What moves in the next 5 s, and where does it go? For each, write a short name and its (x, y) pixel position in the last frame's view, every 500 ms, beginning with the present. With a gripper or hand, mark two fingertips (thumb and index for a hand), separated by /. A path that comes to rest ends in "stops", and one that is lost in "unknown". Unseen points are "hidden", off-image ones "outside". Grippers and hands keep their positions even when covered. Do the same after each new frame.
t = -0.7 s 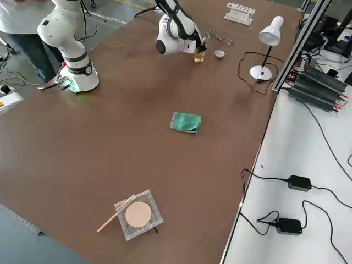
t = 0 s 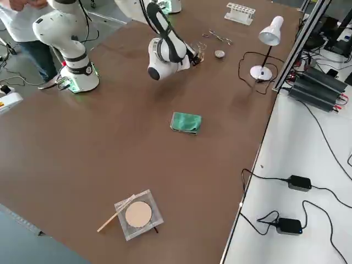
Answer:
empty clear glass beaker: (197, 51) (179, 68) (161, 85) (148, 98) (145, 104) stops
hand on the right: (30, 2)/(34, 7) (49, 2)/(52, 7) (67, 3)/(70, 7) (80, 3)/(82, 7) (83, 3)/(84, 8) stops
robot's right gripper: (198, 53)/(193, 49) (183, 70)/(178, 67) (162, 89)/(156, 86) (153, 101)/(147, 98) (153, 104)/(147, 102) (152, 106)/(146, 104) stops

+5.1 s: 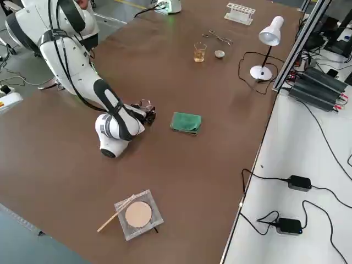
hand on the right: (84, 3)/(84, 8) (84, 3)/(84, 8) (84, 3)/(84, 8) (84, 3)/(84, 8) (85, 3)/(86, 9) (69, 4)/(71, 9) (50, 4)/(53, 10) (33, 4)/(37, 10) (28, 3)/(31, 8) stops
robot's right gripper: (154, 108)/(142, 103) (155, 109)/(140, 103) (154, 105)/(139, 100) (154, 103)/(139, 97) (154, 100)/(138, 94) (154, 93)/(137, 85) (161, 87)/(147, 73) (173, 78)/(165, 60) (183, 62)/(179, 42) (188, 43)/(190, 24) (186, 23)/(193, 9)

